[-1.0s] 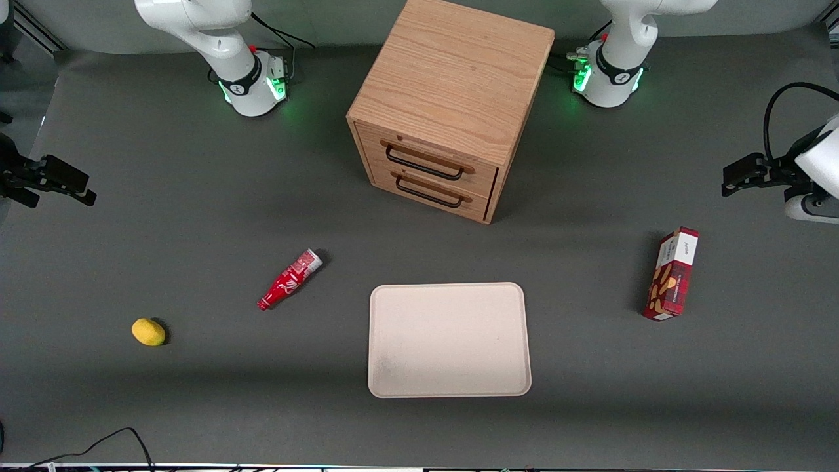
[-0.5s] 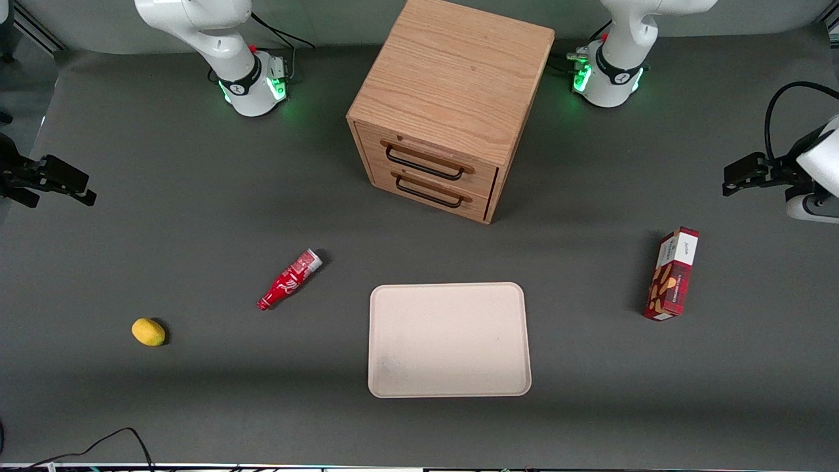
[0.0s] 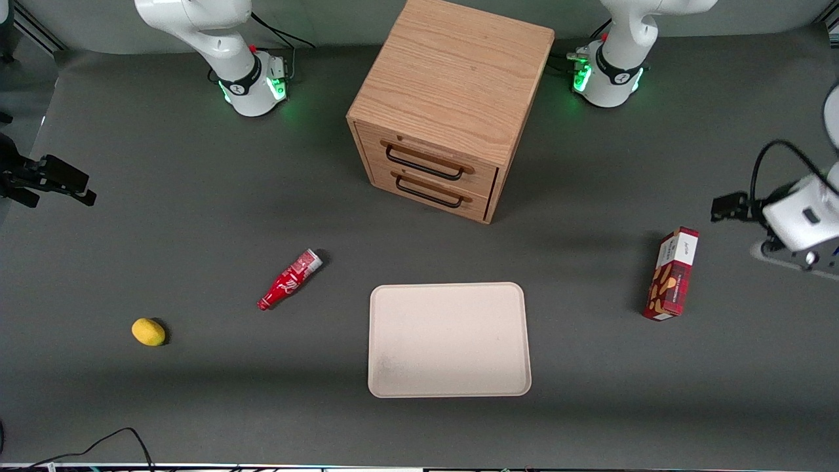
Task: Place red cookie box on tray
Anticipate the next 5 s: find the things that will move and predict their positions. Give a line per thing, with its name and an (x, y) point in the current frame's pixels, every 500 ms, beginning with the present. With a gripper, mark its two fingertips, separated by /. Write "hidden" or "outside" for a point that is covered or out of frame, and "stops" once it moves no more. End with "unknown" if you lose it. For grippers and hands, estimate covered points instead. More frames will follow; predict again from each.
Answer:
red cookie box: (671, 274) (671, 274) (671, 274) (671, 274) (671, 274) (671, 274) (676, 270) (731, 245) (721, 236) (581, 282) (515, 316)
gripper: (715, 219)/(767, 232) (695, 267)/(737, 280) (676, 274)/(714, 287) (666, 273)/(703, 285) (659, 272)/(693, 282) (665, 276)/(679, 281) (666, 273)/(680, 279) (721, 245)/(738, 254) (710, 237)/(730, 245) (556, 286)/(574, 289) (505, 324)/(521, 325)

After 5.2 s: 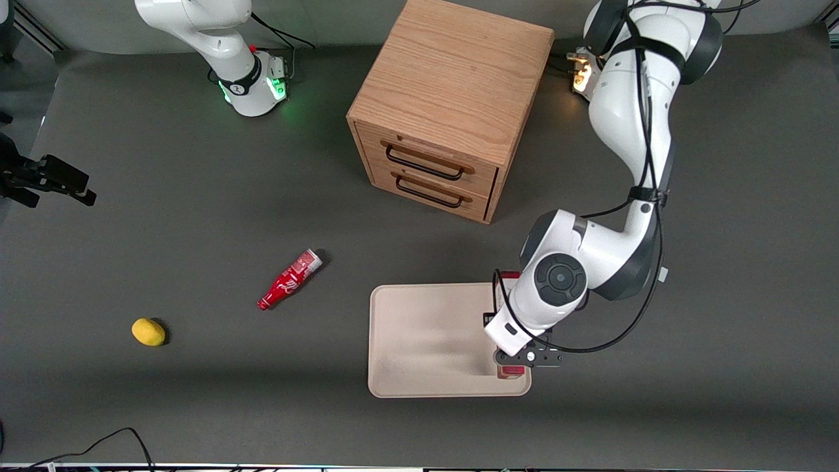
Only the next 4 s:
gripper: (501, 331)/(516, 331) (501, 340)/(515, 340) (500, 342)/(515, 342) (489, 340)/(527, 340) (525, 315)/(571, 316) (612, 275)/(661, 280) (682, 227)/(734, 233) (716, 185)/(775, 190) (728, 186)/(785, 192)

